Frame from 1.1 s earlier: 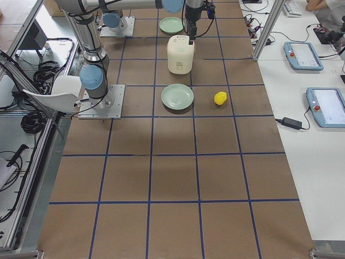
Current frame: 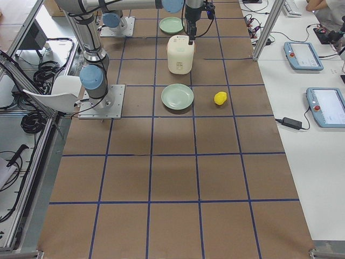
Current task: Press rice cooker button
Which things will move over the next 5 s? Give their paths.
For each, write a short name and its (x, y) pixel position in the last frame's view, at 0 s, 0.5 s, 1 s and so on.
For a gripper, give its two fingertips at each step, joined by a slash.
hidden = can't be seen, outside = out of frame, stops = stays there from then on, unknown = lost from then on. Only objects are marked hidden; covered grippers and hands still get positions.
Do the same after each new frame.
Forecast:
black robot gripper: (190, 44)/(192, 44) (190, 44)/(192, 44) (190, 44)/(192, 44) (189, 44)/(191, 44) (187, 44)/(189, 44) (185, 45)/(186, 45) (182, 47)/(184, 47) stops

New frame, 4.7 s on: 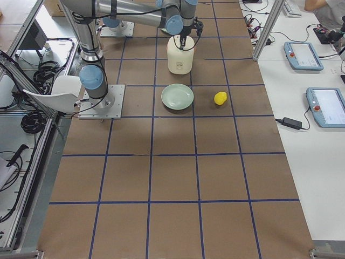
cream rice cooker: (181, 54) (181, 54) (181, 54) (181, 53) (181, 50) (181, 48) stops
black robot gripper: (181, 50)/(182, 50) (182, 48)/(183, 48) (183, 47)/(184, 47) (184, 46)/(185, 46) (185, 43)/(187, 43) (187, 41)/(188, 41) stops

